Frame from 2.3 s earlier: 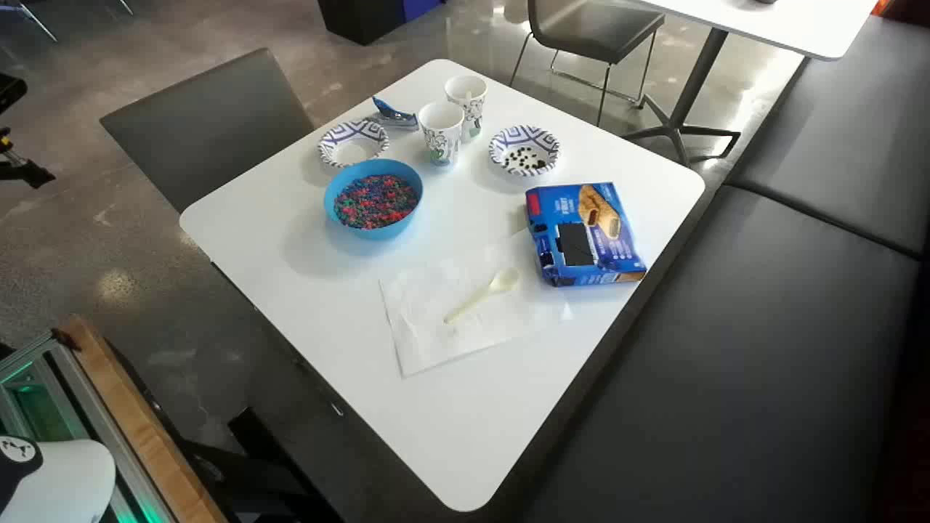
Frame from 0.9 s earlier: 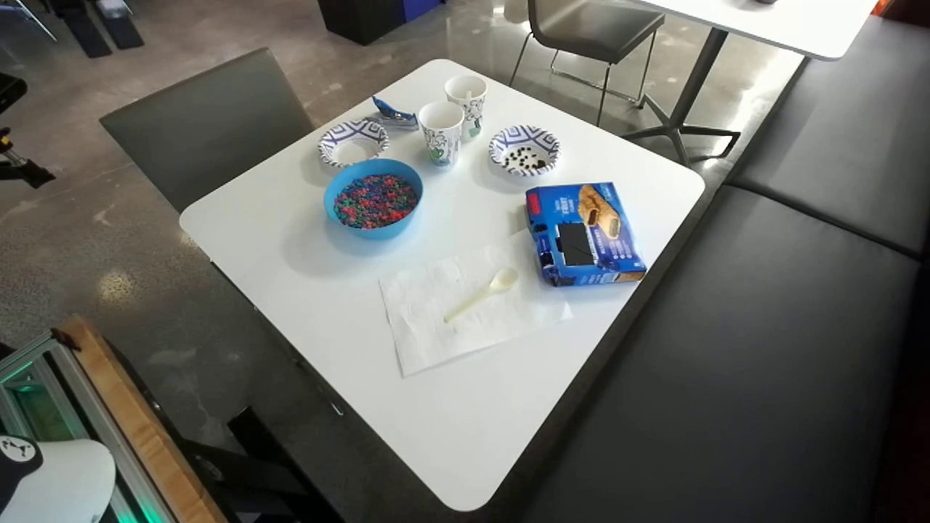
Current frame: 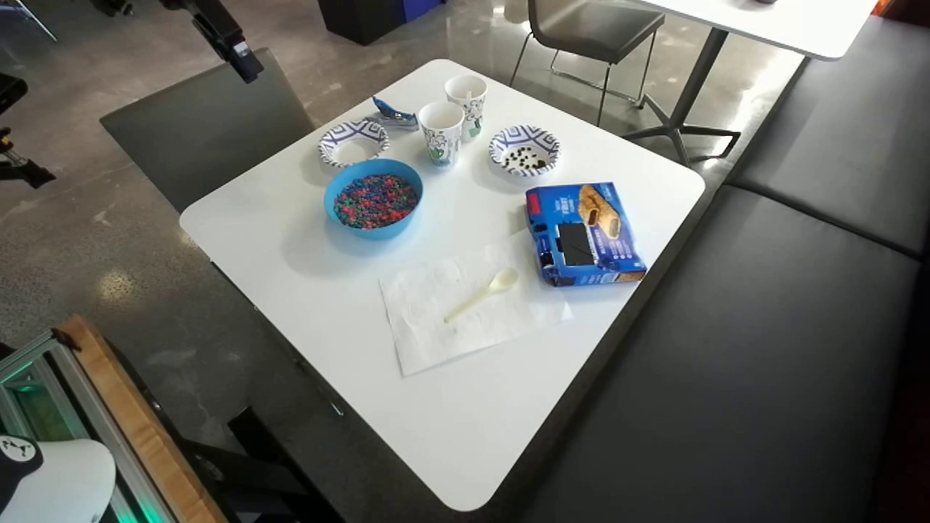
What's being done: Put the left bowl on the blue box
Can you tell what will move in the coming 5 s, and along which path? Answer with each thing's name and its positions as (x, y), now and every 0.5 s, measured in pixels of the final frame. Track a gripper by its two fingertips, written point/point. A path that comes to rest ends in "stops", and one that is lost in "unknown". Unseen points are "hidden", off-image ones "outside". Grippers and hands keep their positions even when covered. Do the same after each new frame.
gripper: (260, 71)/(255, 80) (279, 94)/(276, 107) (283, 93)/(280, 106) (286, 92)/(282, 106) (300, 100)/(290, 112) (322, 108)/(305, 115) (343, 122)/(326, 127) (351, 133)/(335, 136) (354, 137)/(342, 140) (355, 142)/(350, 143) (354, 144)/(352, 144)

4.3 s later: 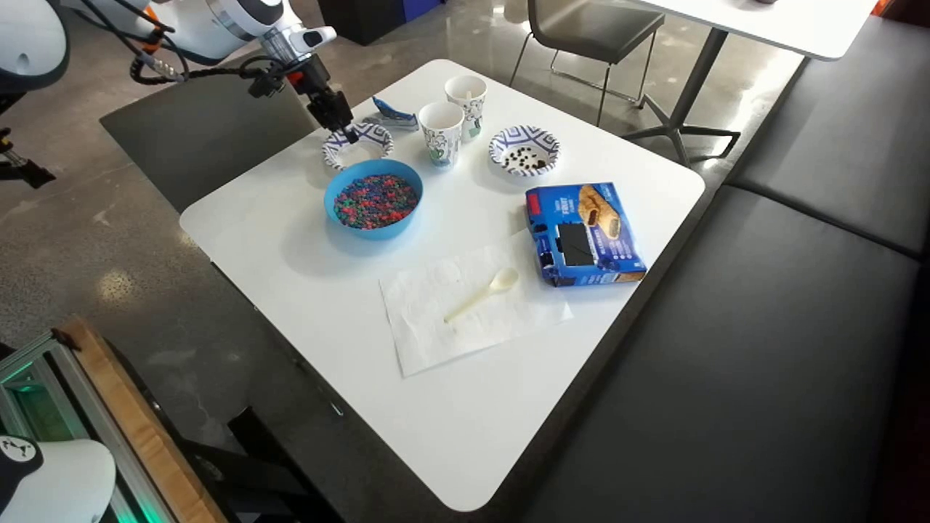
empty patterned paper bowl: (356, 145) (355, 141) (354, 137) (337, 119) (333, 115) (335, 115) (388, 110) (432, 116) (448, 121) (457, 115) (475, 119)
gripper: (356, 140)/(347, 142) (354, 144)/(352, 144) (350, 141)/(349, 141) (328, 121)/(327, 121) (325, 118)/(324, 119) (326, 118)/(325, 119) (376, 105)/(374, 106) (419, 113)/(417, 112) (433, 110)/(431, 109) (439, 103)/(437, 102) (464, 99)/(462, 98)

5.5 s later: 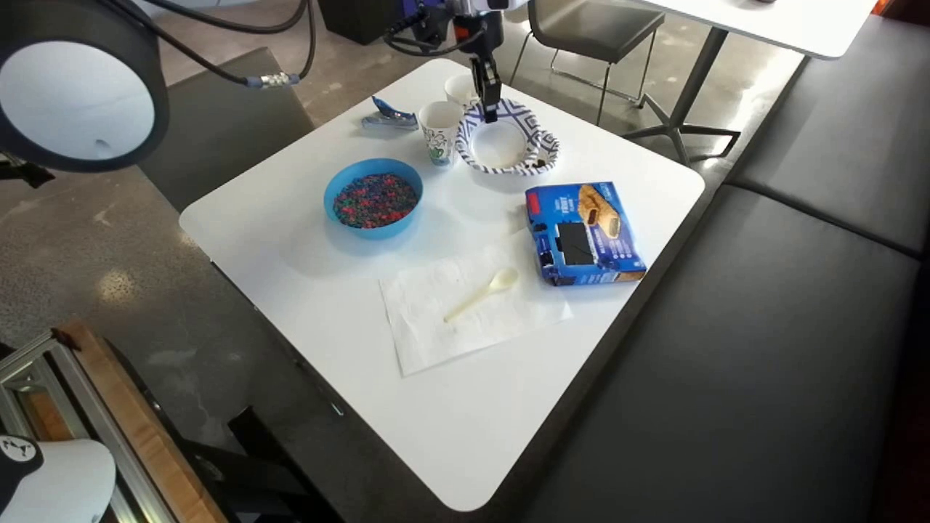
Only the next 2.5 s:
empty patterned paper bowl: (497, 137) (516, 160) (533, 171) (558, 184) (567, 202) (568, 209)
gripper: (493, 122)/(492, 121) (514, 151)/(514, 150) (521, 156)/(520, 155) (550, 170)/(548, 169) (554, 193)/(550, 191) (550, 171)/(528, 165)

